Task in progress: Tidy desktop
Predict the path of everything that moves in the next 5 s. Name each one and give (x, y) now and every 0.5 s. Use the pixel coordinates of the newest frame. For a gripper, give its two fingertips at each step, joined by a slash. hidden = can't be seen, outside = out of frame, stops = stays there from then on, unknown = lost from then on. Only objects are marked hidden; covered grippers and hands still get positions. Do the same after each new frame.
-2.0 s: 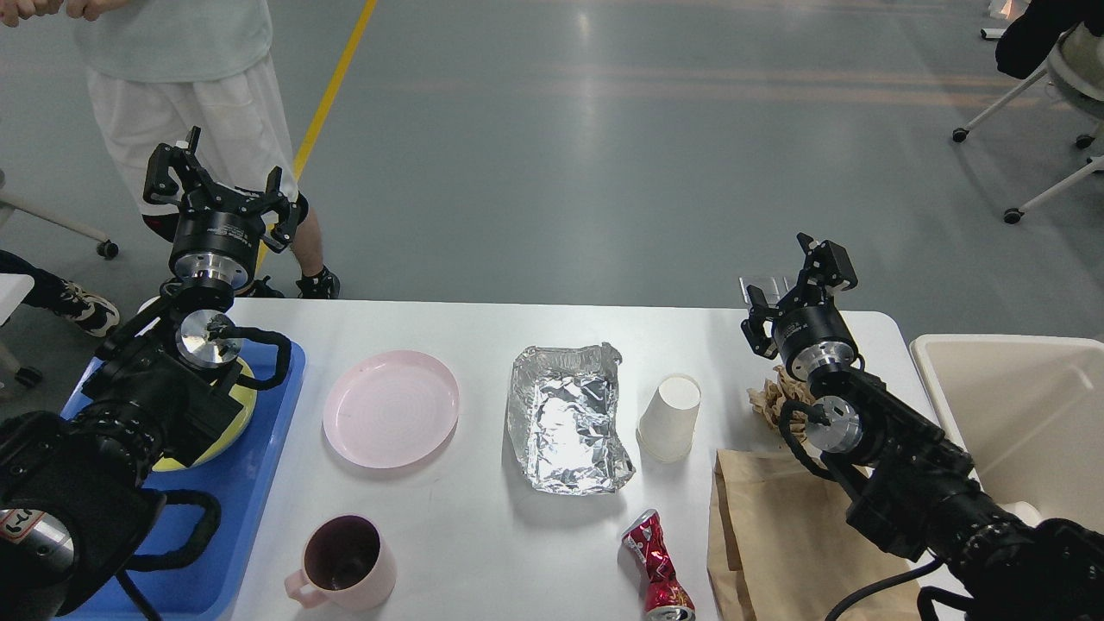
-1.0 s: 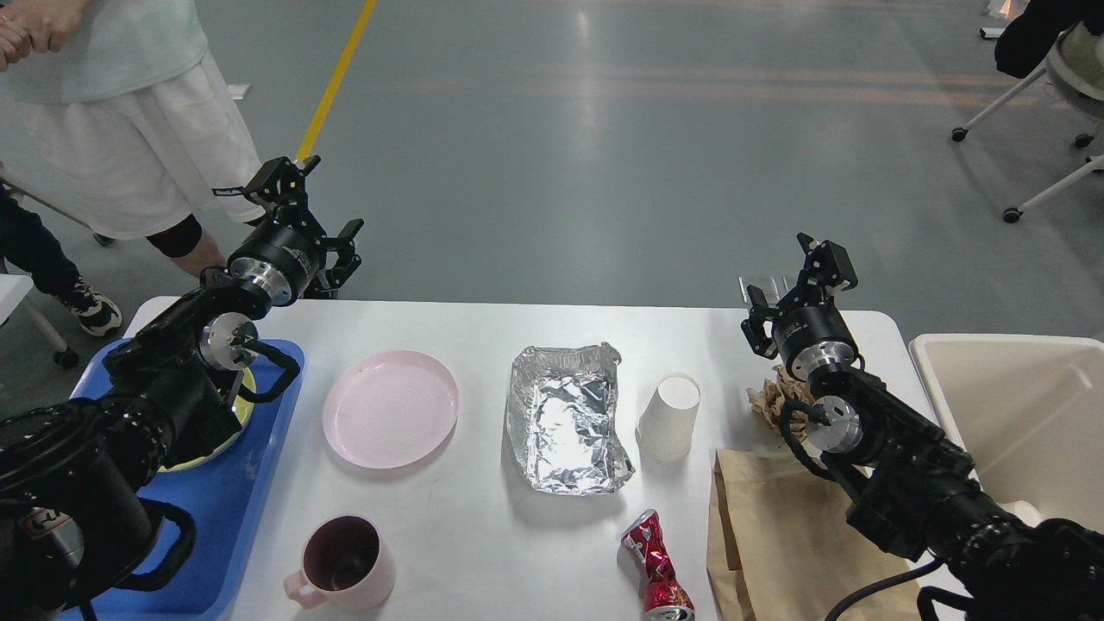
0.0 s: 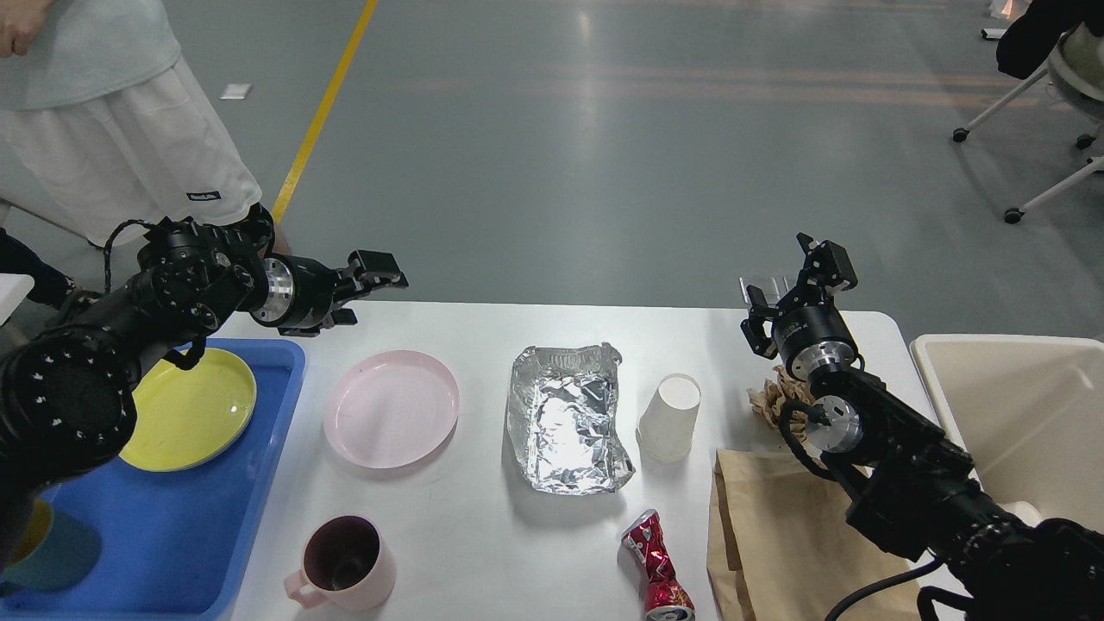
pink mug: (343, 564) (343, 564) (343, 564) (343, 564) (343, 564) (343, 564) (325, 537) (287, 483) (223, 457) (147, 526) (162, 533)
robot's left gripper: (399, 275)/(352, 308) (383, 397)/(317, 415) (351, 438)/(276, 433) (351, 536)/(277, 521) (357, 540)/(285, 525) (345, 542)/(309, 535) (336, 540)/(336, 540) (339, 469)/(339, 469) (182, 444)/(182, 444) (97, 519)/(97, 519) (119, 531)/(108, 533)

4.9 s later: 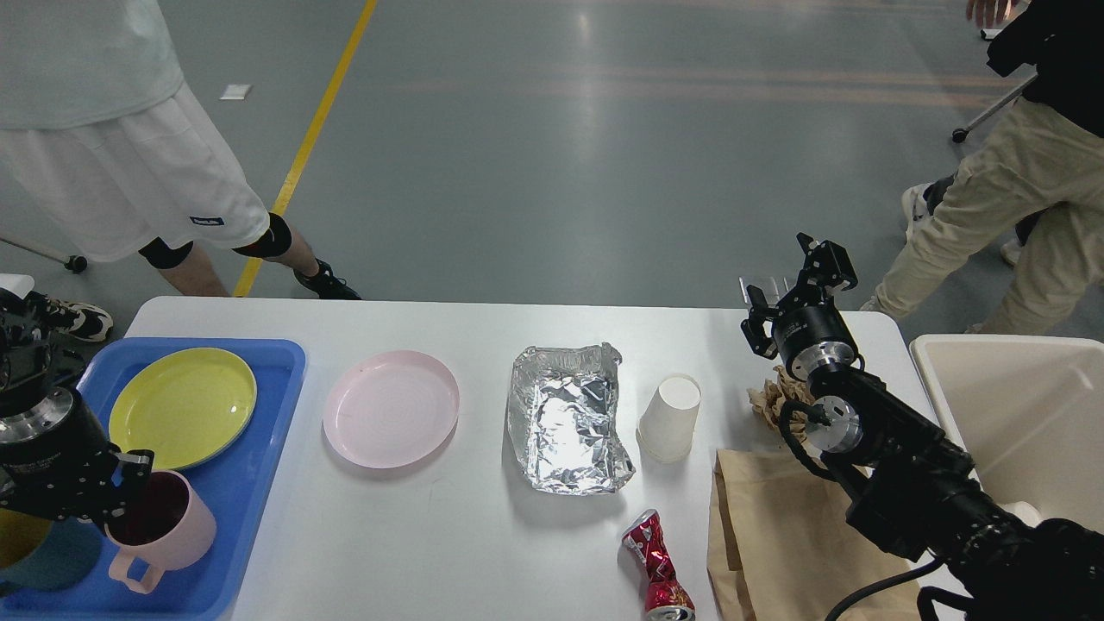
pink plate: (392, 409) (392, 409) (392, 409) (392, 409) (392, 409) (392, 409) (392, 409) (392, 409) (396, 455) (401, 466) (401, 456)
robot's left gripper: (116, 525)/(112, 526) (154, 526)/(84, 540) (155, 465)/(66, 480) (292, 367)/(215, 364) (383, 423)/(319, 424) (346, 424)/(279, 432) (360, 436)/(296, 449) (353, 445)/(315, 455) (330, 479)/(325, 480) (335, 485)/(335, 485) (294, 396)/(294, 396)

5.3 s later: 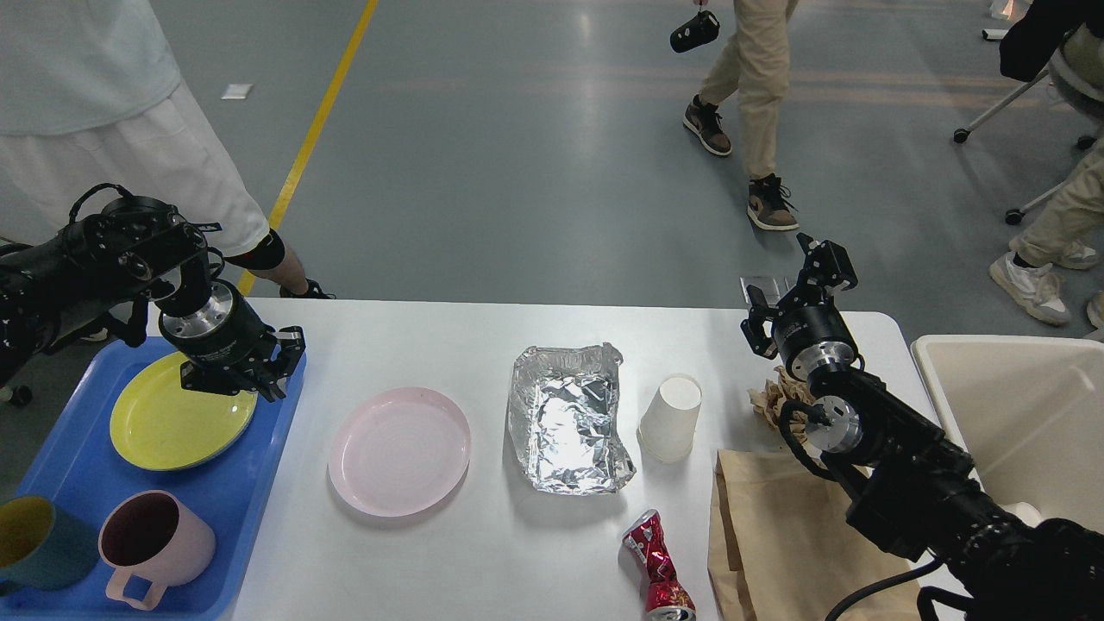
robot's left gripper: (273, 390)/(273, 390) (289, 350)/(220, 363) (294, 350)/(212, 352) (356, 435)/(287, 434) (373, 452)/(309, 456) (371, 455)/(323, 461) (352, 474)/(333, 477) (317, 489)/(317, 489) (310, 419)/(310, 419) (314, 397)/(314, 397) (358, 355)/(293, 364)

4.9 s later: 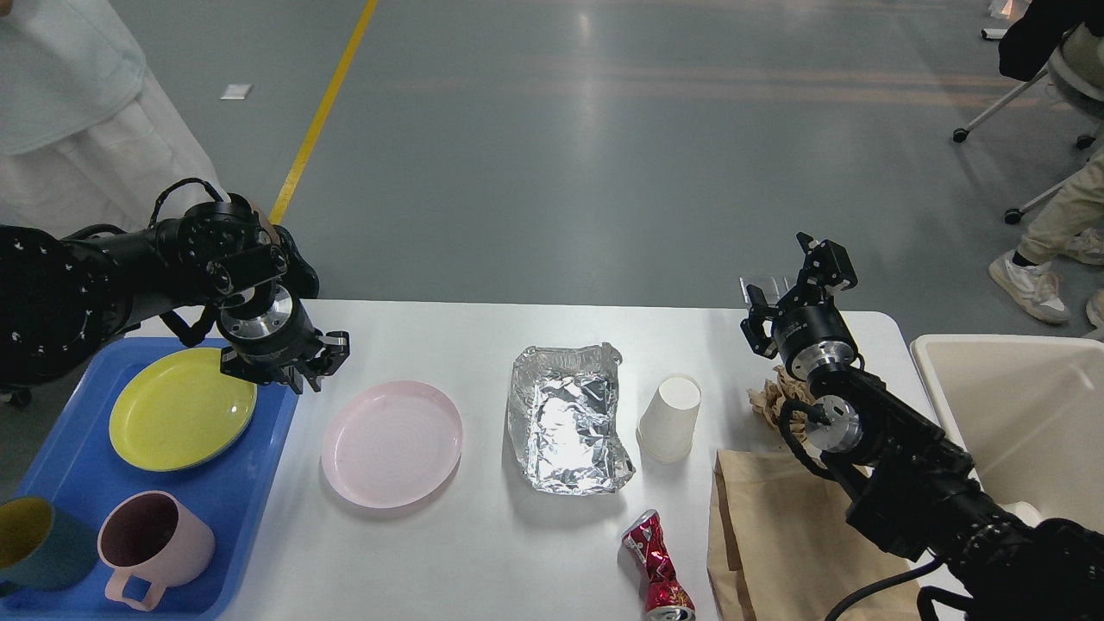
pink plate: (392, 445) (392, 445) (392, 445) (392, 445) (392, 445) (401, 452) (407, 482) (408, 467) (398, 422) (292, 379) (196, 357)
robot's left gripper: (345, 363)/(279, 373) (386, 346)/(323, 354) (357, 428)/(295, 431) (365, 452)/(306, 457) (348, 471)/(320, 473) (347, 481)/(333, 483) (335, 489)/(335, 489) (336, 466)/(336, 466) (327, 412)/(327, 412) (205, 387)/(205, 387) (97, 367)/(97, 367)

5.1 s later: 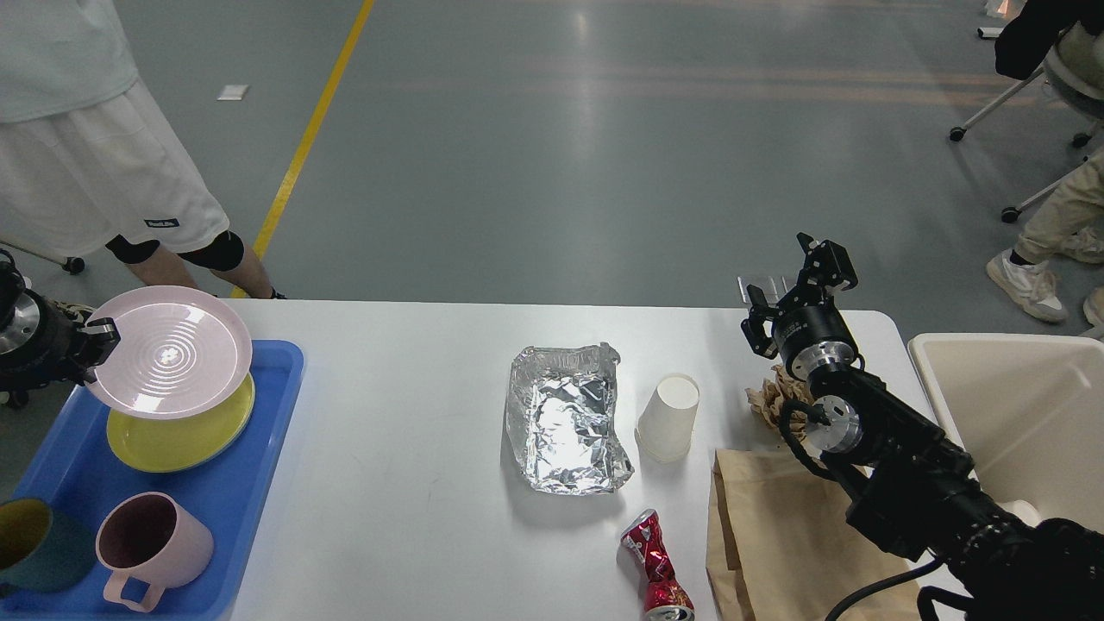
pink plate: (169, 352) (161, 372) (174, 394) (183, 409) stops
robot's left gripper: (80, 370)/(80, 370) (67, 390)/(66, 390) (102, 388)/(71, 402) (129, 338)/(61, 379) (172, 310)/(120, 359) (204, 219)/(206, 284) (154, 191)/(212, 243) (166, 146)/(226, 200) (162, 167)/(222, 219) (158, 222)/(218, 267) (176, 231)/(230, 278)

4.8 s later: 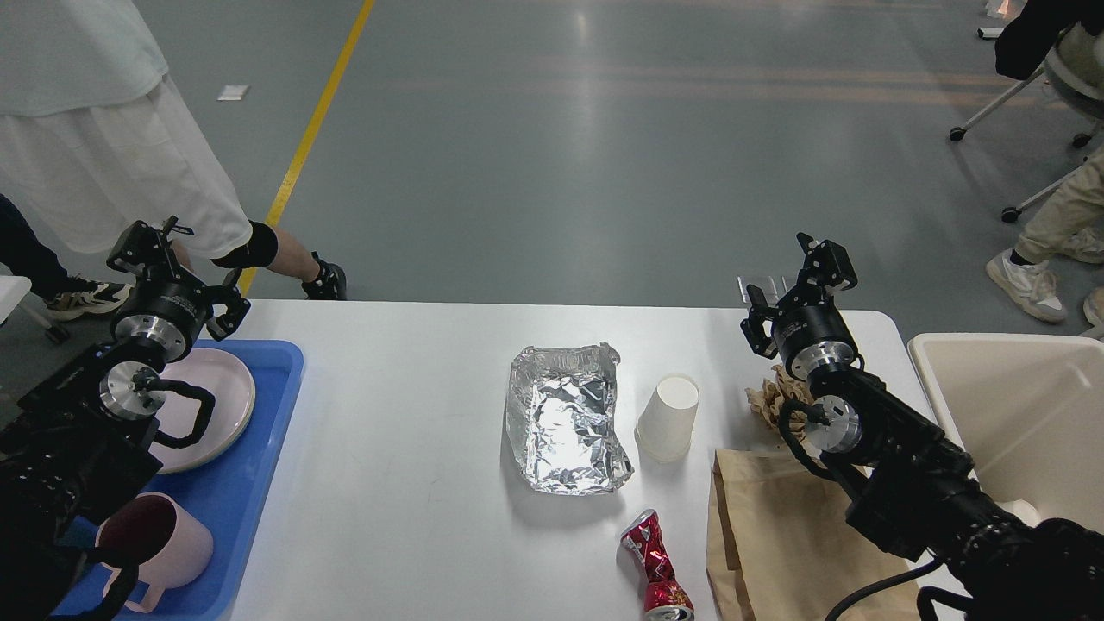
robot's left gripper: (174, 226)/(231, 271) (158, 216)/(217, 261) (134, 210)/(198, 251) (115, 205)/(185, 242) stops
robot's right gripper: (799, 229)/(754, 278) (800, 230)/(754, 278) (799, 230)/(754, 278) (799, 221)/(753, 270) (871, 160)/(819, 212) (884, 160)/(833, 213) (887, 180)/(836, 232) (763, 176)/(753, 237) (754, 280)/(813, 306) (766, 349)/(842, 348) (791, 334)/(866, 330)

